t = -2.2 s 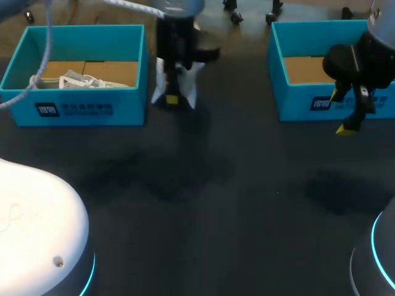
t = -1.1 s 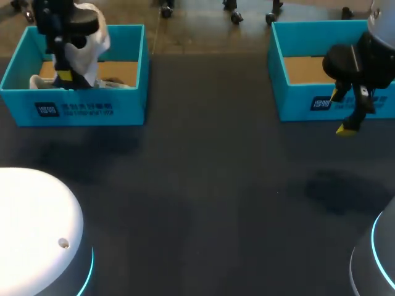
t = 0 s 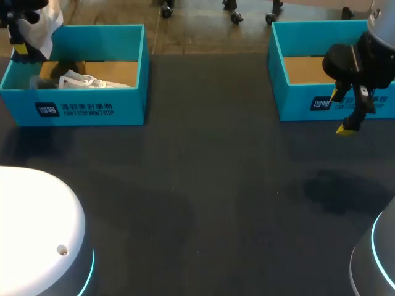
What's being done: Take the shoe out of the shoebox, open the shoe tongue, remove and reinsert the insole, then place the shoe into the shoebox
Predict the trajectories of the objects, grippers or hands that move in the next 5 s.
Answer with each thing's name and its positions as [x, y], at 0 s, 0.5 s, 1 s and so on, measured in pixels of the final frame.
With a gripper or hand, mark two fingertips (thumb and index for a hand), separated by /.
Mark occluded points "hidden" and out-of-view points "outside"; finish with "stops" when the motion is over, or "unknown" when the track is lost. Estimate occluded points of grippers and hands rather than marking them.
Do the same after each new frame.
white and beige sneaker: [39, 27] [35, 17] [36, 10] [38, 7] [40, 7] [45, 6] [56, 6] [62, 9] [62, 21] [67, 29] [72, 37]
robot's left gripper: [25, 50]/[23, 53] [21, 34]/[19, 38] [21, 30]/[20, 33] [27, 26]/[25, 29] [26, 25]/[25, 28] [16, 19]/[12, 21] [13, 10]/[7, 11] [12, 8]/[5, 8] [8, 10]/[3, 9] [17, 20]/[11, 19] [25, 33]/[19, 32]

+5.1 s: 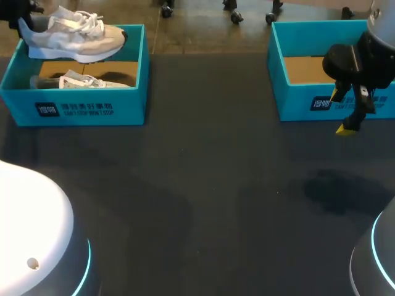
white and beige sneaker: [73, 38] [80, 45] [86, 54] [90, 62] [90, 66] stops
robot's left gripper: [26, 36]/[20, 35] [33, 42]/[27, 42] [41, 52]/[36, 51] [48, 62]/[43, 61] [52, 67]/[43, 65] [55, 62]/[41, 60] [57, 53]/[30, 50] [51, 52]/[23, 49] [48, 53]/[21, 50] [41, 60]/[12, 57] [33, 72]/[22, 71]

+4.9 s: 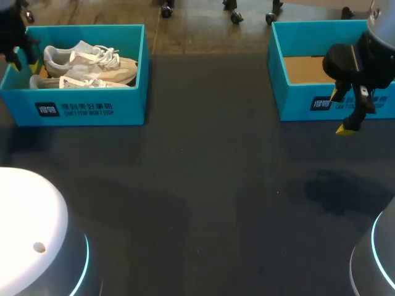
white sneaker with black N logo: [80, 91] [80, 91] [80, 91] [80, 91] [82, 91] [75, 77] [65, 60] [60, 37] [83, 47] [106, 57] [140, 77]
robot's left gripper: [34, 70]/[20, 69] [37, 78]/[19, 77] [46, 88]/[20, 86] [50, 94]/[25, 92] [44, 99]/[32, 98] [37, 91]/[32, 91] [20, 62]/[15, 61] [14, 39]/[9, 38] [24, 44]/[19, 43] [49, 57]/[43, 56] [83, 73]/[77, 72]

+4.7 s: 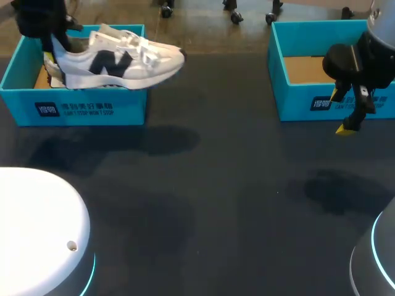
white sneaker with black N logo: [115, 60] [157, 89] [198, 117] [210, 136] [214, 153] [218, 170] [222, 177] [224, 182] stops
robot's left gripper: [62, 63]/[56, 62] [98, 82]/[91, 81] [137, 116]/[130, 115] [156, 137]/[149, 137] [163, 158]/[157, 158] [164, 173]/[158, 173] [168, 181]/[162, 180] [177, 181]/[159, 180] [184, 168]/[151, 171] [176, 150]/[143, 164] [146, 147]/[115, 164]

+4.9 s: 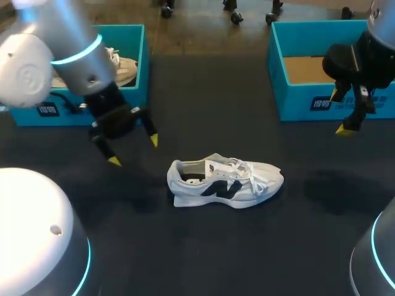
robot's left gripper: [153, 145]/[122, 162] [123, 155]/[93, 175] [121, 155]/[92, 178] [120, 148]/[96, 175] [119, 148]/[104, 174] [118, 153]/[109, 179] [116, 159]/[112, 186] [115, 161]/[113, 188] [115, 161]/[113, 188] [122, 163]/[120, 191] [138, 170]/[136, 198]

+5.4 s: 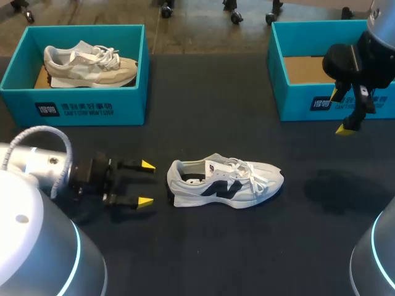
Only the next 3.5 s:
human hand: outside outside [38, 131]/[57, 134] [51, 119]/[72, 113] [16, 112]/[25, 115] outside outside outside
robot's left gripper: [153, 172]/[151, 200] [165, 168]/[165, 194] [172, 170]/[172, 196] [184, 172]/[185, 198] [191, 173]/[192, 198] stops

